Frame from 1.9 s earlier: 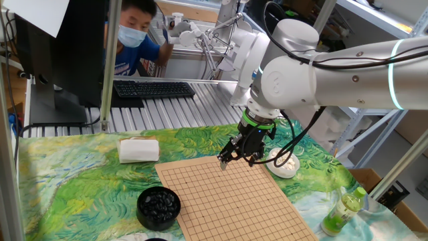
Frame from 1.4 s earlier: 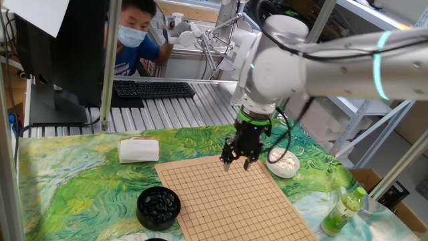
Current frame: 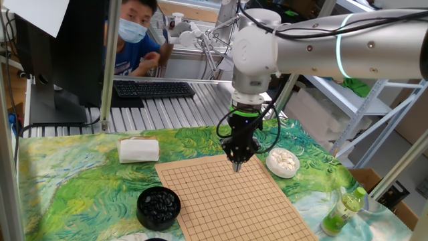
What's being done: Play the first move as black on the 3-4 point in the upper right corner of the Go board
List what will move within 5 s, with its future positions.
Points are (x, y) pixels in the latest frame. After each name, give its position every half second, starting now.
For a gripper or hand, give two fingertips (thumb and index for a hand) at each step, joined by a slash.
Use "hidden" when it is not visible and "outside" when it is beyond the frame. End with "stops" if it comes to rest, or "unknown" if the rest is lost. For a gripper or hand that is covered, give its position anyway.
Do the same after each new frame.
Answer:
human hand on the left: (156, 54)/(160, 56) (159, 56)/(162, 57) (162, 57)/(165, 60) (164, 58)/(167, 61) (165, 58)/(168, 60) (165, 58)/(167, 60) (165, 60)/(168, 63) (165, 67)/(169, 71) outside outside outside
human hand on the right: (175, 31)/(172, 23) (175, 31)/(172, 23) (175, 30)/(172, 23) (175, 30)/(173, 23) (176, 31)/(174, 23) (174, 31)/(172, 23) (171, 31)/(168, 24) (166, 32)/(163, 26) (162, 32)/(159, 25) (159, 31)/(156, 24) (157, 29)/(155, 22)
gripper: (235, 172)/(235, 172) (235, 172)/(235, 172) (236, 171)/(236, 171) (238, 170)/(238, 170) (240, 167)/(240, 167) (236, 168)/(236, 168) (228, 178)/(228, 178) (219, 185)/(219, 185) (208, 188)/(208, 188) (200, 182)/(200, 182) (198, 175)/(198, 175)

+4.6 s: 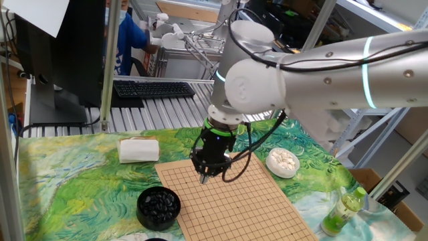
human hand on the right: (158, 31)/(155, 24) (156, 29)/(154, 22) (167, 28)/(165, 21) (177, 26)/(175, 20) (185, 25)/(183, 19) (189, 28)/(187, 21) (184, 30)/(182, 24) (179, 32)/(177, 25) (176, 35)/(174, 29) (174, 38)/(172, 31) (172, 40)/(170, 33)
gripper: (202, 184)/(202, 184) (198, 176)/(198, 176) (198, 168)/(198, 168) (200, 169)/(200, 169) (199, 168)/(199, 168) (198, 168)/(198, 168) (195, 171)/(195, 171) (180, 174)/(180, 174) (174, 182)/(174, 182) (167, 188)/(167, 188) (163, 196)/(163, 196)

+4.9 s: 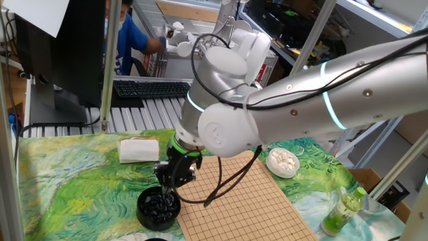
human hand on the right: (173, 39)/(171, 33) (172, 41)/(170, 34) (171, 43)/(169, 36) stops
gripper: (164, 194)/(164, 194) (163, 198)/(163, 198) (160, 201)/(160, 201) (160, 202)/(160, 202) (160, 204)/(160, 204) (159, 204)/(160, 204) (156, 205)/(162, 206) (156, 206)/(162, 207) (155, 207)/(161, 208) (154, 209)/(161, 210) (158, 209)/(158, 209)

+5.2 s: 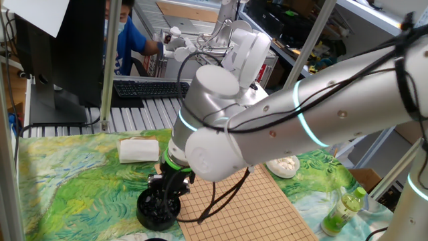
gripper: (158, 206)/(158, 206) (158, 207)/(158, 207) (154, 204)/(160, 205) (153, 201)/(159, 203) (149, 201)/(155, 202) (149, 201)/(155, 202) (149, 202)/(155, 203) (152, 202)/(152, 202) (152, 199)/(152, 199) (152, 201)/(153, 201) (146, 204)/(159, 206)

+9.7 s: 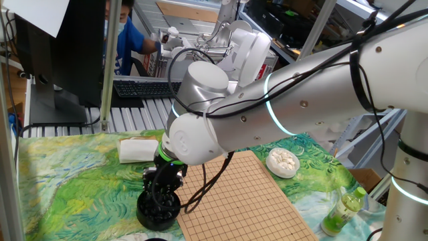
gripper: (149, 199)/(156, 200) (150, 199)/(156, 200) (150, 200)/(156, 201) (152, 200)/(153, 200) (152, 199)/(152, 199) (148, 206)/(157, 207) (145, 208)/(158, 210) (148, 208)/(155, 209) (149, 205)/(156, 205) (155, 202)/(162, 203) (155, 200)/(162, 200)

